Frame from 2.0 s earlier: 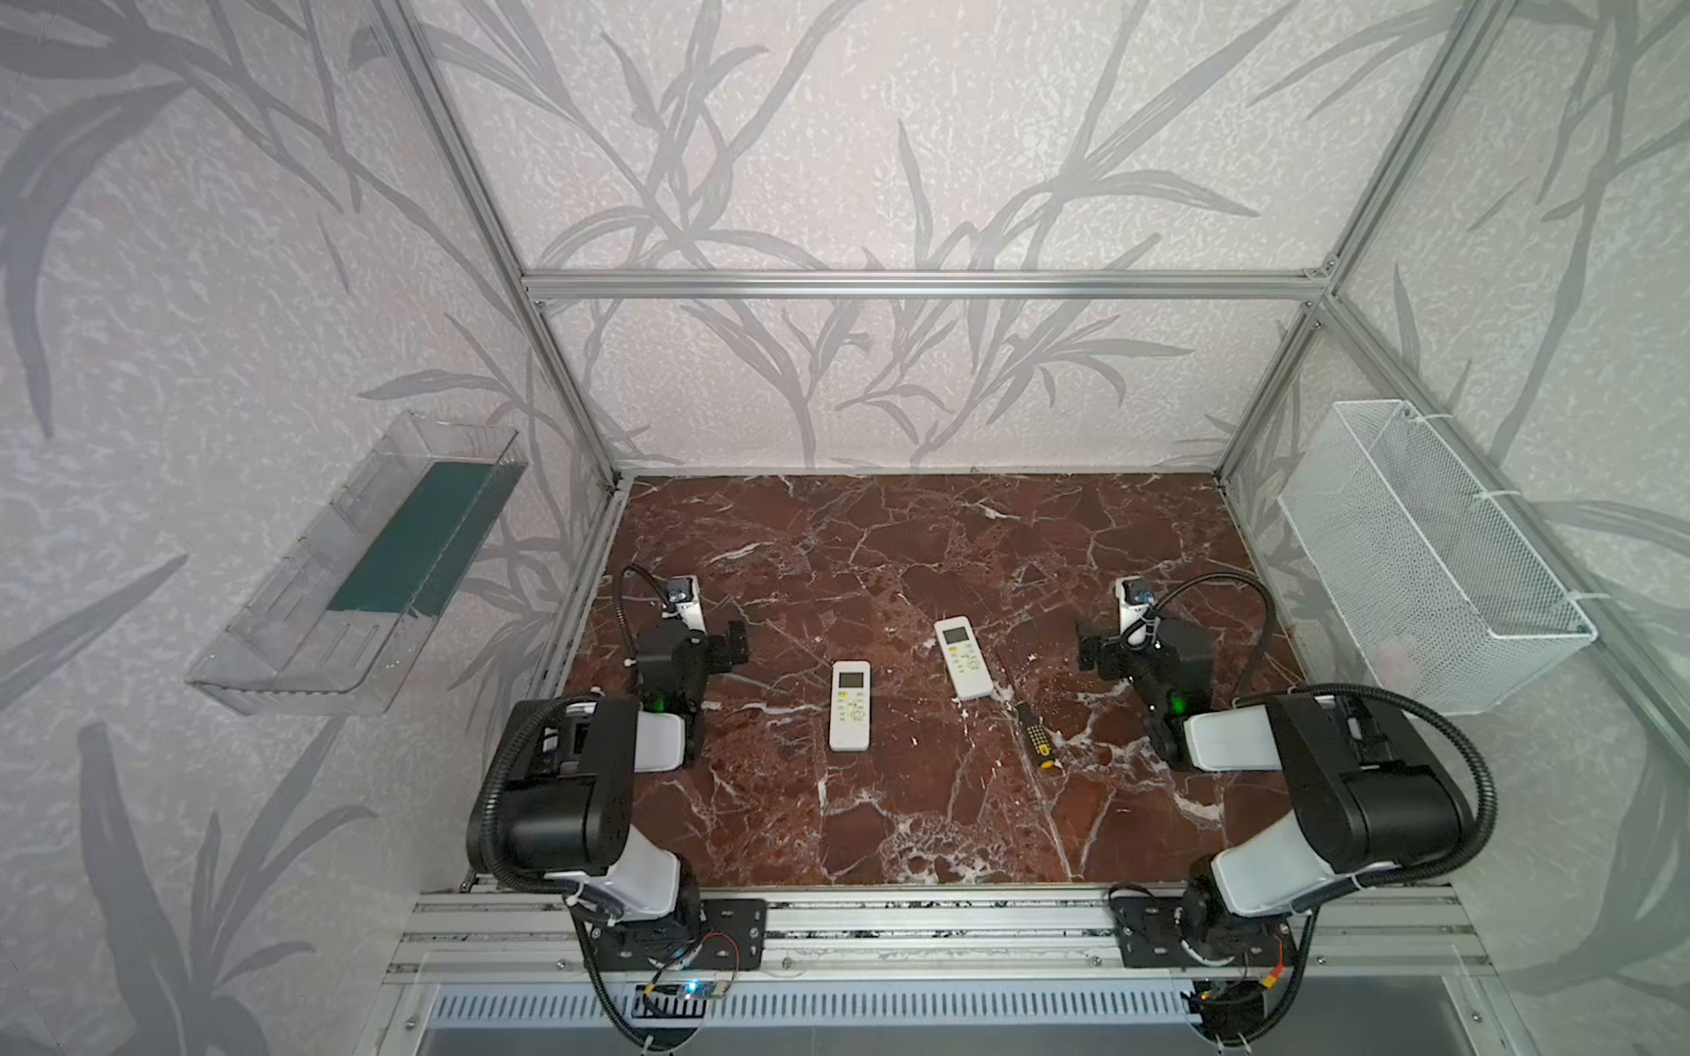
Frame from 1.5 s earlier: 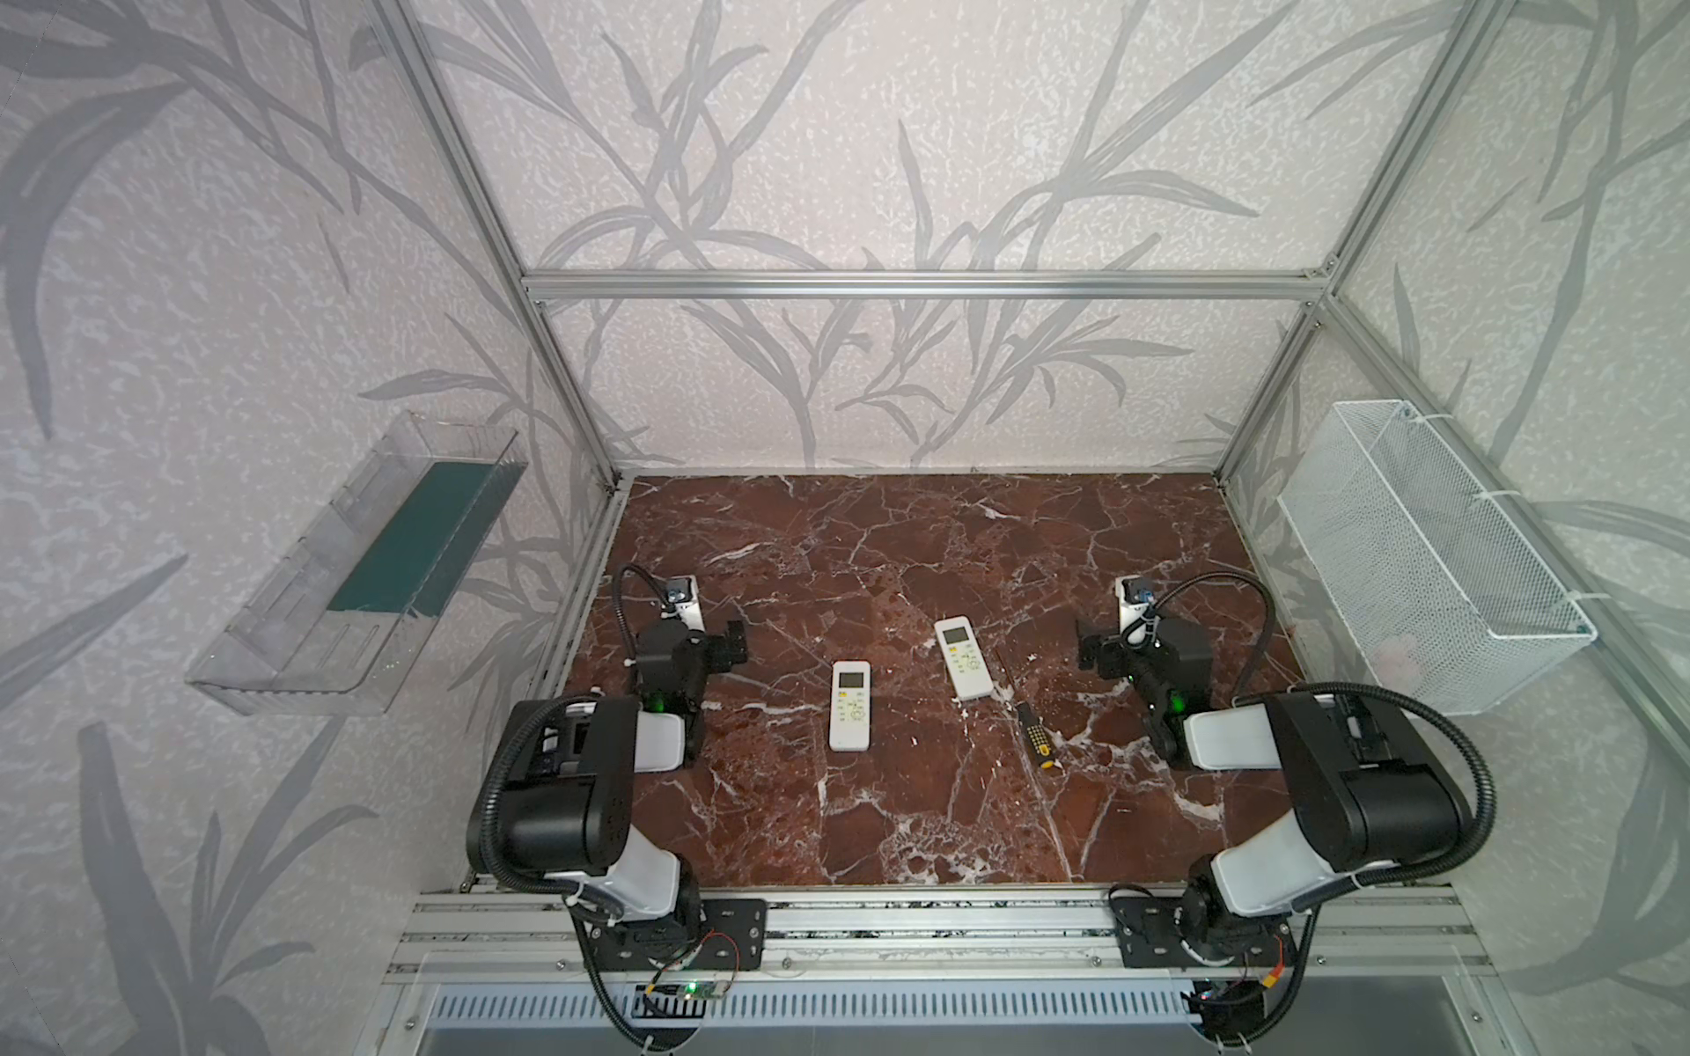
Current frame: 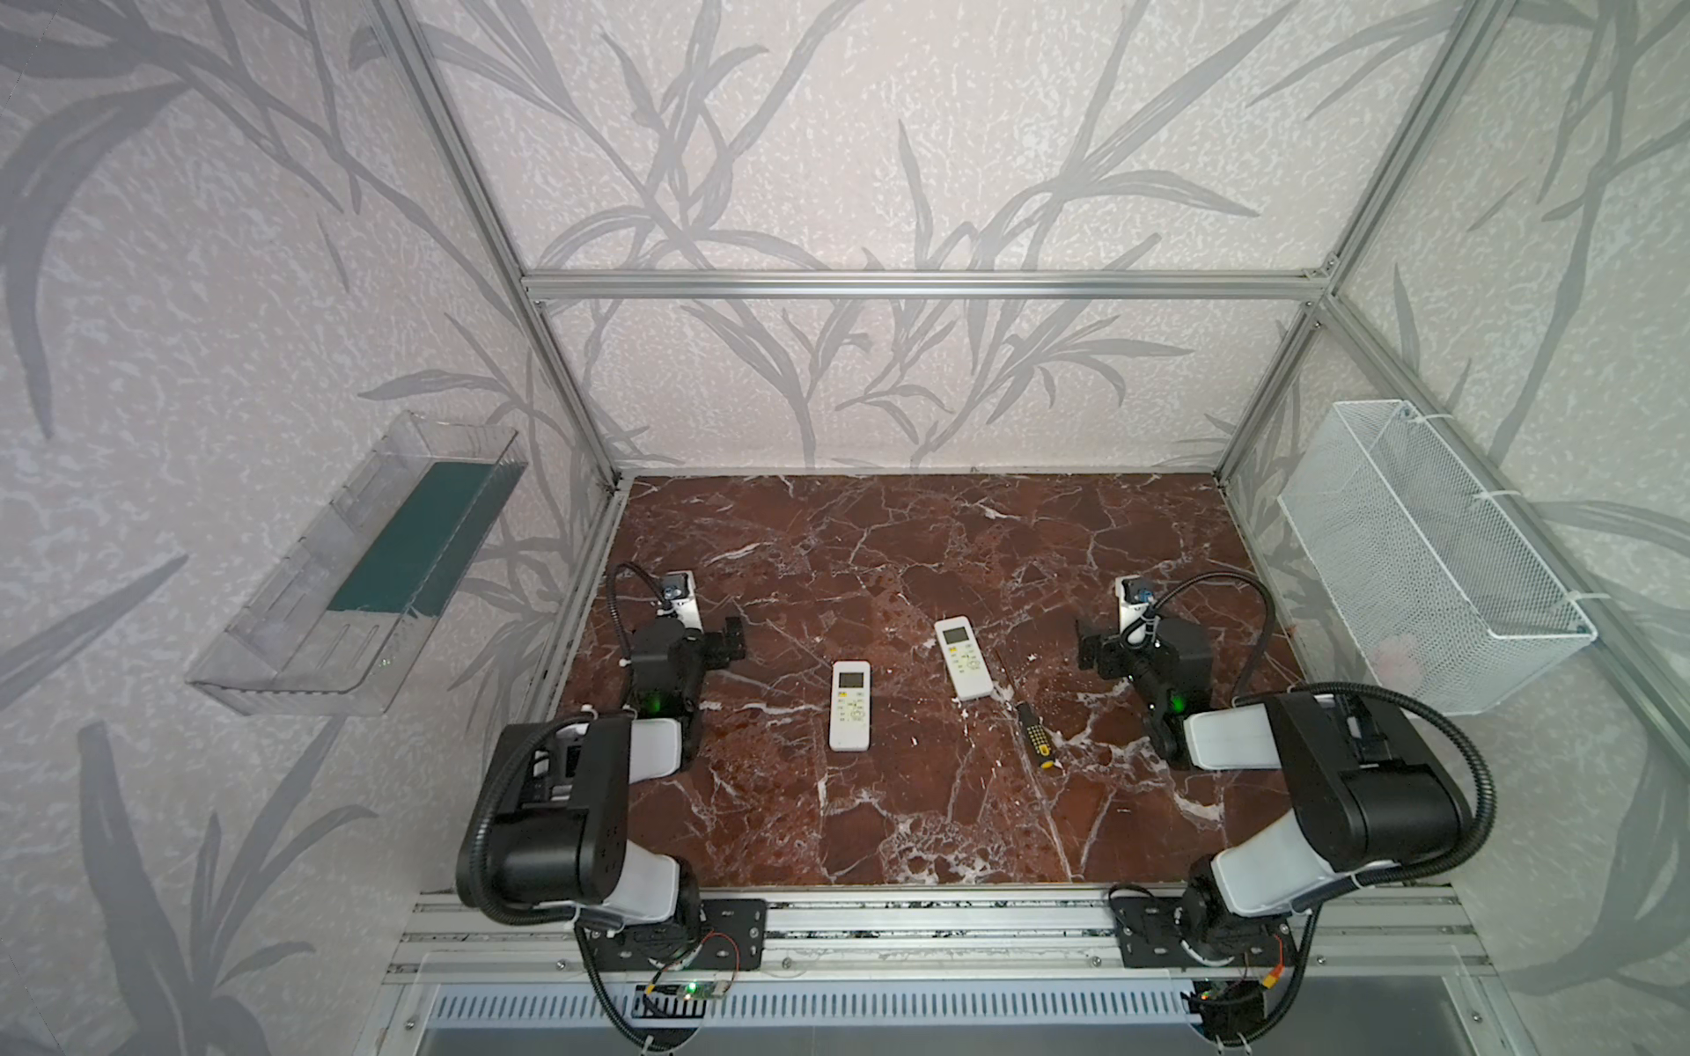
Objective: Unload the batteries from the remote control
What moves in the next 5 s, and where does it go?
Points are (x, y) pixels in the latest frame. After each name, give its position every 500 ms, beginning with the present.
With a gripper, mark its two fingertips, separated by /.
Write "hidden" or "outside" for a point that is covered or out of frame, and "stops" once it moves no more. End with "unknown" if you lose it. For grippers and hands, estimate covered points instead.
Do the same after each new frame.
white remote control: (848, 705) (848, 705) (848, 705) (848, 705) (849, 704) (862, 690) (896, 643) (920, 610) (925, 598) (929, 586) (929, 583)
robot's left gripper: (668, 610)/(731, 606) (670, 581)/(735, 563) (744, 650)/(807, 634) (811, 691)/(874, 685) (828, 704)/(876, 701) (850, 692)/(881, 689) (888, 632)/(915, 624) (915, 605)/(937, 594) (920, 593)/(941, 582) (923, 583)/(943, 572) (917, 580)/(948, 563)
robot's right gripper: (1077, 619)/(1136, 608) (1077, 576)/(1137, 565) (1005, 652)/(1063, 632) (996, 660)/(1055, 644) (993, 655)/(1051, 640) (975, 661)/(1029, 642) (951, 656)/(989, 640) (929, 643)/(961, 626) (920, 622)/(942, 611) (923, 619)/(935, 612) (932, 610)/(940, 605)

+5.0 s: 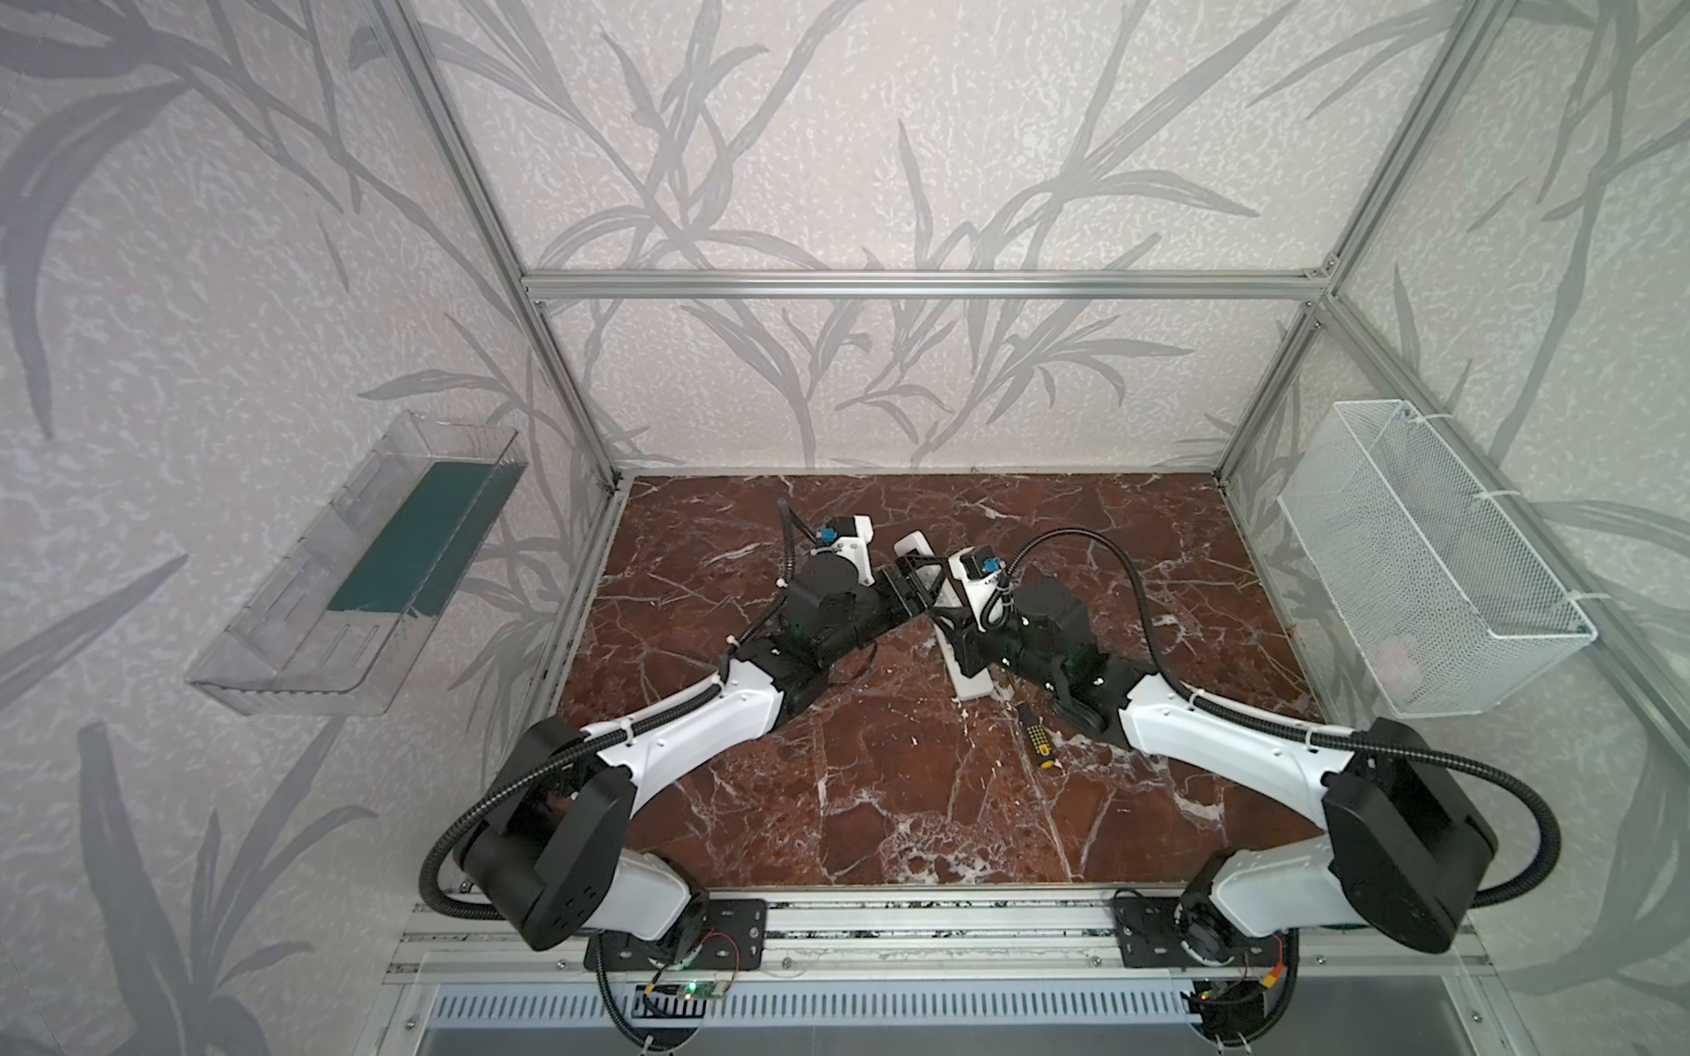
white remote control: (929, 583) (937, 570) (916, 562) (913, 574) (910, 580) (908, 586) (904, 588) (894, 570) (905, 560) (917, 554) (919, 552)
white battery cover: hidden hidden hidden hidden hidden hidden hidden (922, 576) (938, 574) (953, 569) (956, 568)
robot's left gripper: (917, 580)/(948, 563) (869, 560)/(910, 531) (870, 559)/(917, 525) (874, 575)/(911, 547) (886, 573)/(901, 559) (895, 565)/(900, 558) (877, 567)/(882, 561) (871, 541)/(874, 536) (890, 543)/(893, 540) (906, 542)/(908, 539) (908, 537)/(910, 533)
robot's right gripper: (932, 610)/(940, 605) (946, 591)/(954, 583) (946, 579)/(953, 570) (930, 581)/(936, 573) (932, 583)/(937, 574) (924, 590)/(932, 577) (919, 616)/(950, 564) (960, 602)/(1008, 560) (953, 593)/(992, 590) (940, 568)/(964, 572) (942, 561)/(959, 565)

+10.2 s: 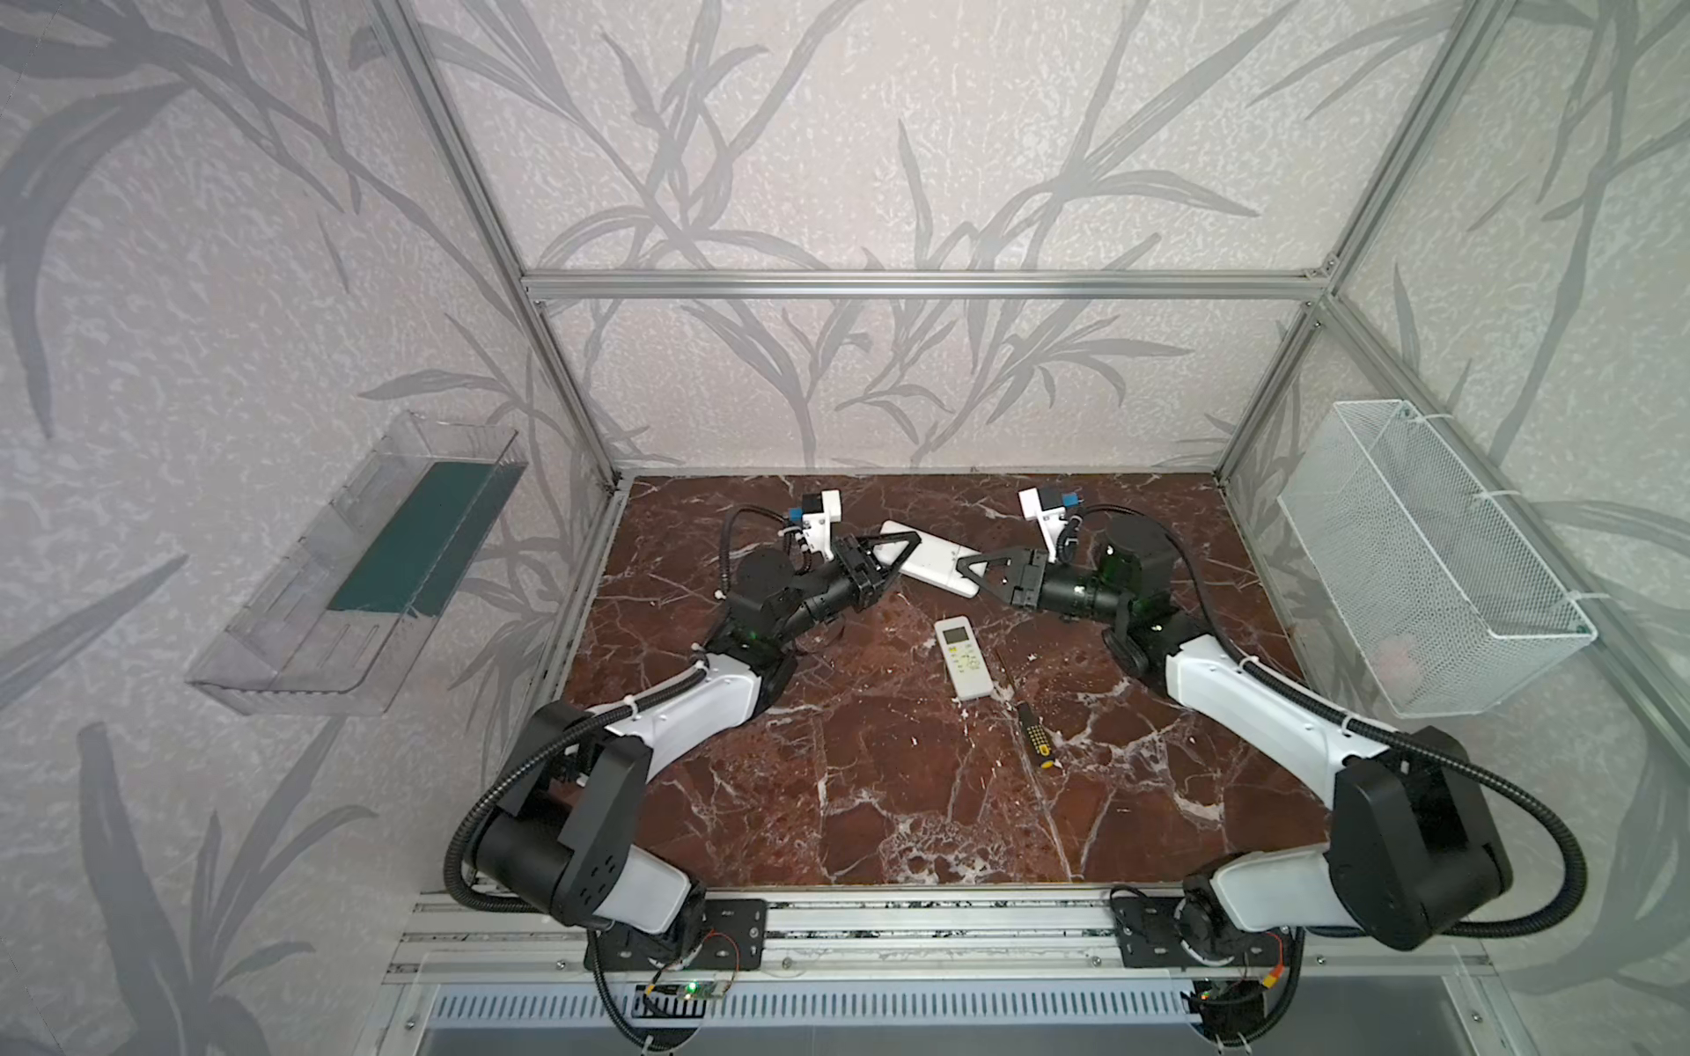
white remote control: (929, 557) (924, 546) (922, 543) (923, 554) (924, 564) (924, 573) (924, 573) (925, 574) (927, 578) (927, 591) (928, 604)
white battery cover: (967, 573) (965, 560) (964, 557) (963, 567) (962, 578) (961, 586) (961, 586) (962, 587) (964, 591) (962, 605) (960, 619)
robot's left gripper: (912, 541)/(913, 537) (901, 527)/(902, 524) (901, 528)/(902, 524) (907, 546)/(908, 542) (910, 554)/(912, 550) (911, 557)/(913, 553) (910, 559)/(912, 555) (909, 558)/(911, 555) (910, 560)/(912, 556) (910, 574)/(913, 571) (916, 589)/(919, 585)
robot's right gripper: (962, 565)/(966, 568) (971, 567)/(977, 572) (985, 582)/(1000, 588) (977, 575)/(1008, 579) (957, 583)/(989, 589) (947, 581)/(974, 589) (944, 583)/(962, 590) (950, 581)/(965, 586) (957, 582)/(970, 588) (963, 603)/(974, 608) (950, 612)/(965, 622)

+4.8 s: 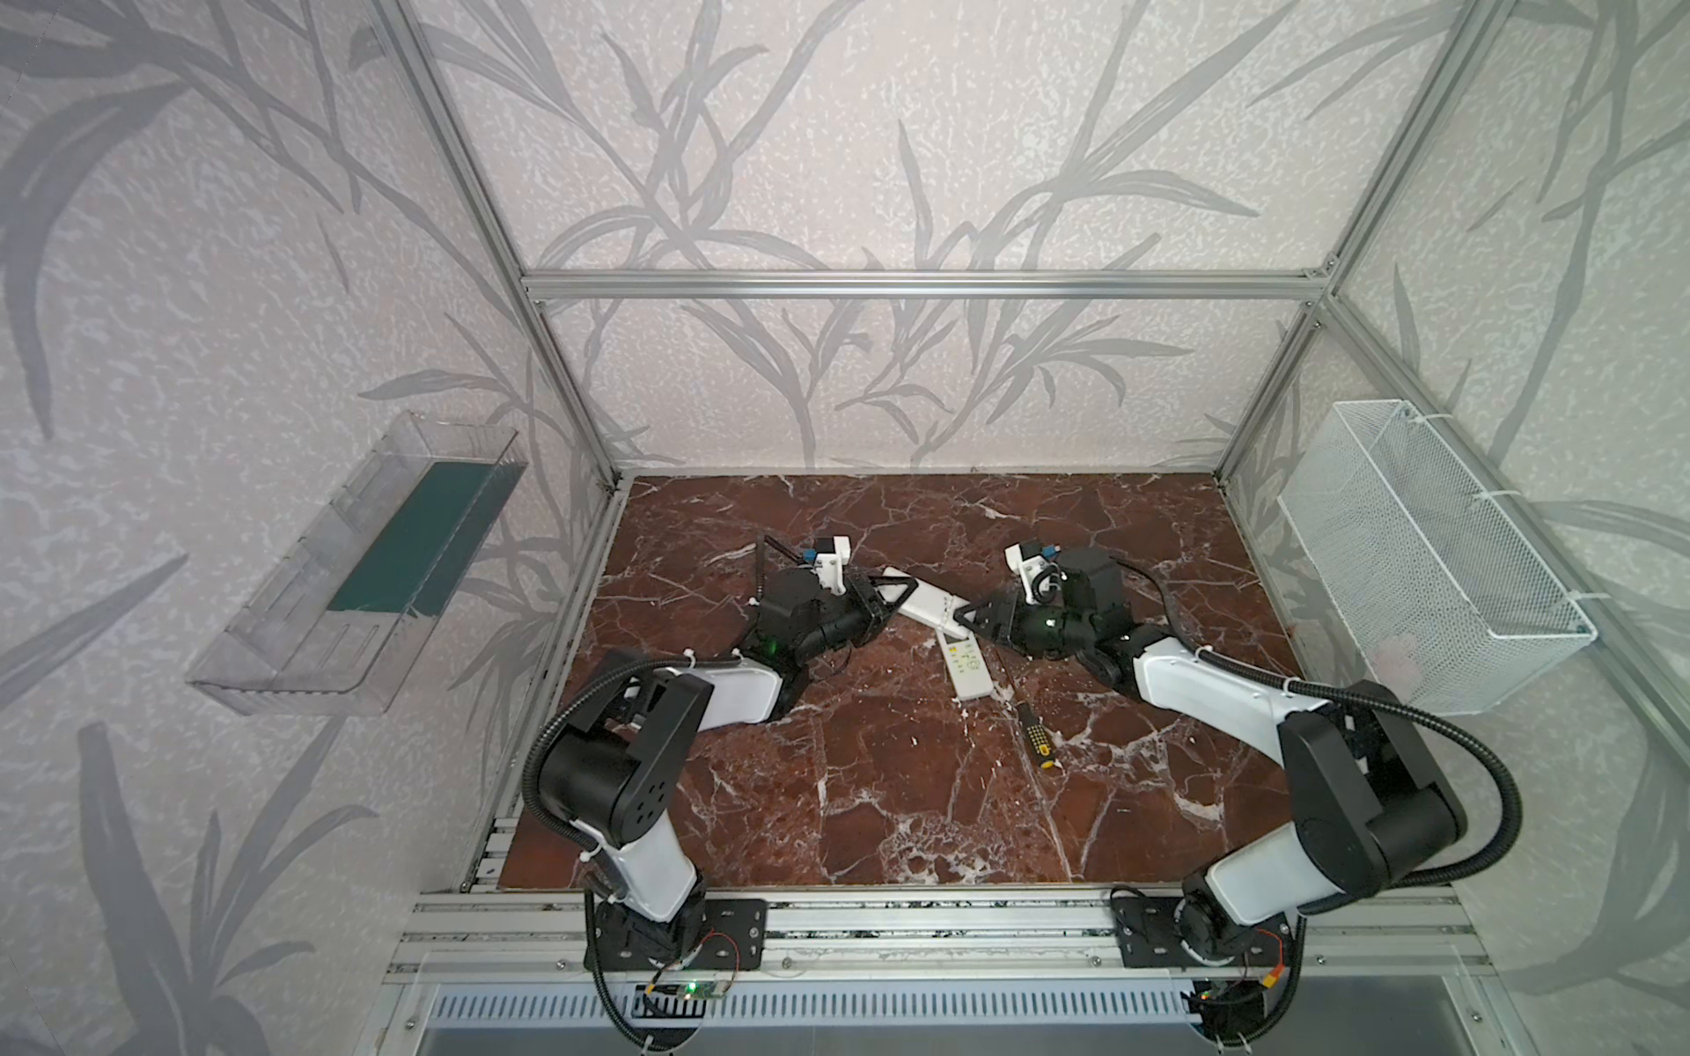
white remote control: (927, 605) (929, 602) (931, 595) (933, 586) (935, 578) (935, 574) (937, 573) (937, 571) (930, 561) stops
white battery cover: (959, 620) (961, 618) (964, 610) (968, 600) (972, 591) (972, 587) (974, 586) (974, 584) (967, 573) stops
robot's left gripper: (914, 589)/(917, 585) (917, 588)/(919, 584) (916, 583)/(918, 579) (918, 577)/(920, 573) (916, 560)/(918, 556) (914, 555)/(915, 551) stops
robot's right gripper: (954, 616)/(967, 624) (946, 606)/(959, 614) (959, 603)/(967, 609) (965, 599)/(971, 605) (968, 585)/(973, 593) (970, 581)/(973, 587) (978, 585)/(980, 589) (979, 584)/(981, 588) (983, 576)/(987, 585) (968, 571)/(971, 579) (968, 574)/(970, 578)

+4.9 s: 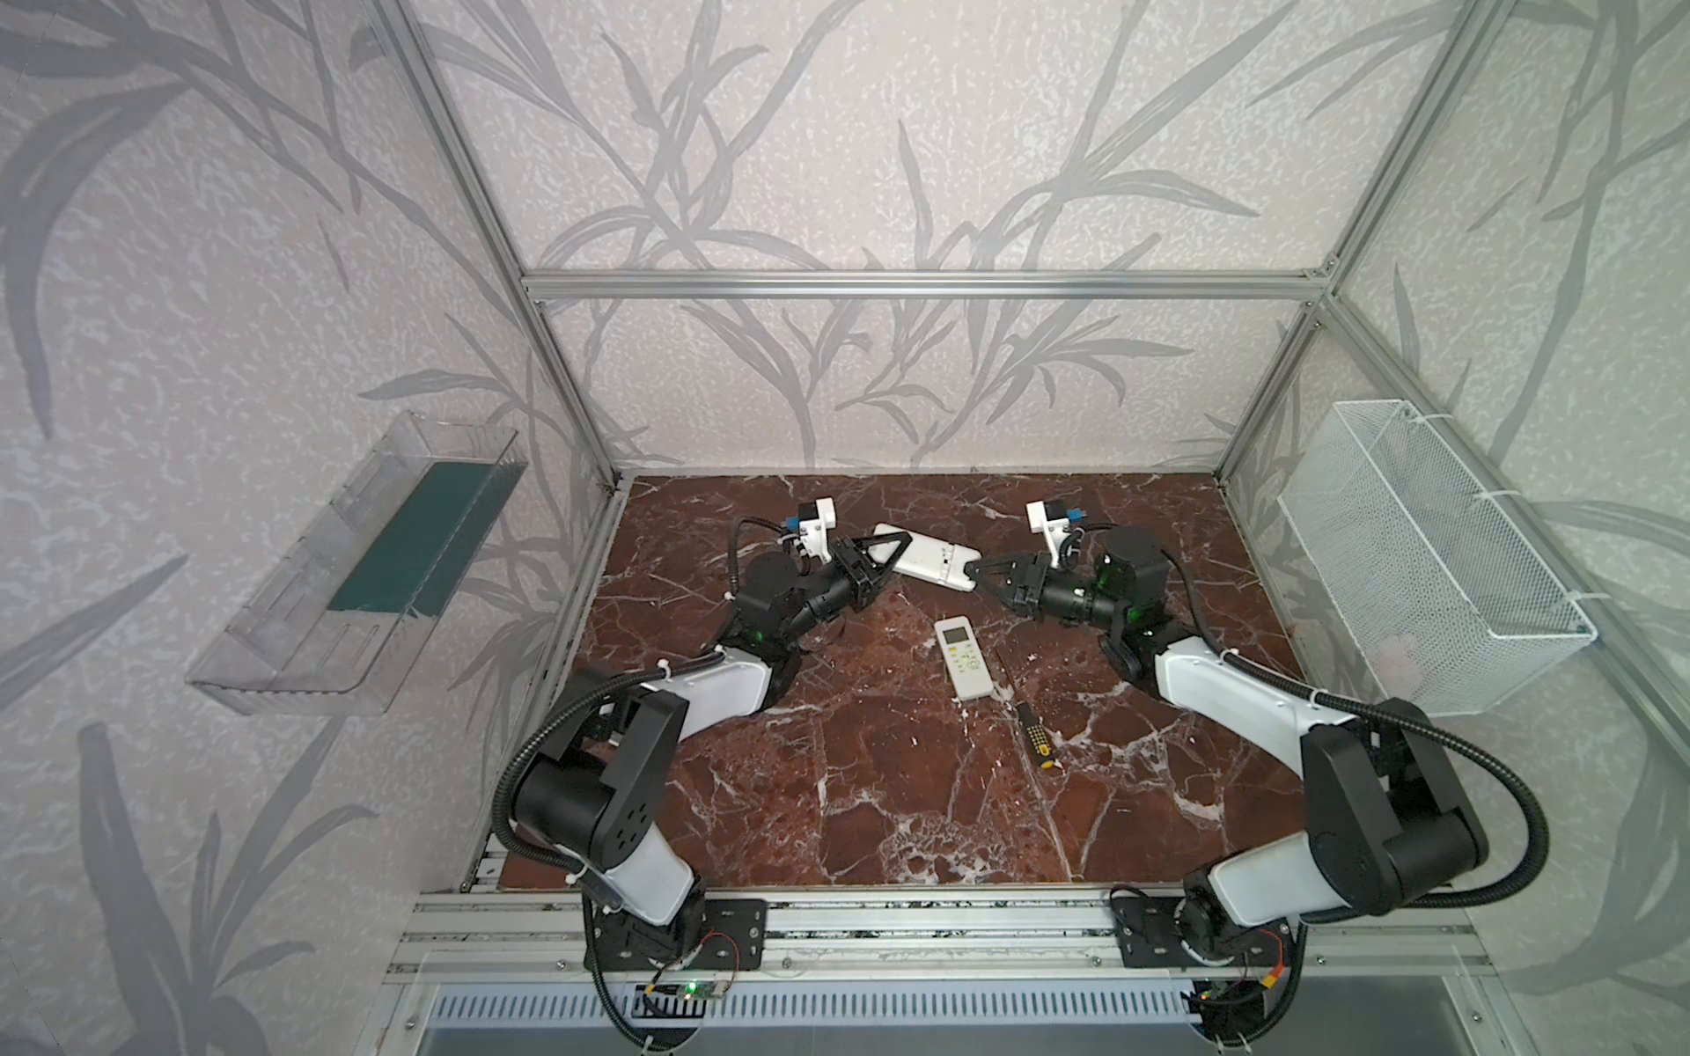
white remote control: (927, 557) (925, 564) (920, 567) (915, 591) (910, 627) (913, 644) (920, 663) (924, 662) (924, 660) (924, 660) (902, 699)
white battery cover: (964, 568) (966, 574) (988, 576) (1046, 614) (1072, 651) (1072, 662) (1072, 671) hidden hidden hidden hidden
robot's left gripper: (909, 545)/(910, 540) (908, 549)/(909, 545) (907, 556)/(908, 551) (905, 575)/(907, 571) (897, 618)/(900, 614) (897, 634)/(901, 630) (915, 648)/(919, 645) (921, 646)/(925, 643) (922, 644)/(925, 641) (890, 659)/(917, 642) (816, 637)/(863, 618)
robot's right gripper: (965, 571)/(968, 576) (973, 573)/(976, 575) (980, 570)/(980, 571) (1036, 607)/(1036, 607) (1053, 658)/(1059, 661) (1027, 644)/(1055, 647) (943, 662)/(967, 635) (912, 680)/(935, 648) (914, 677)/(931, 654) (913, 678)/(929, 656) (897, 724)/(909, 697)

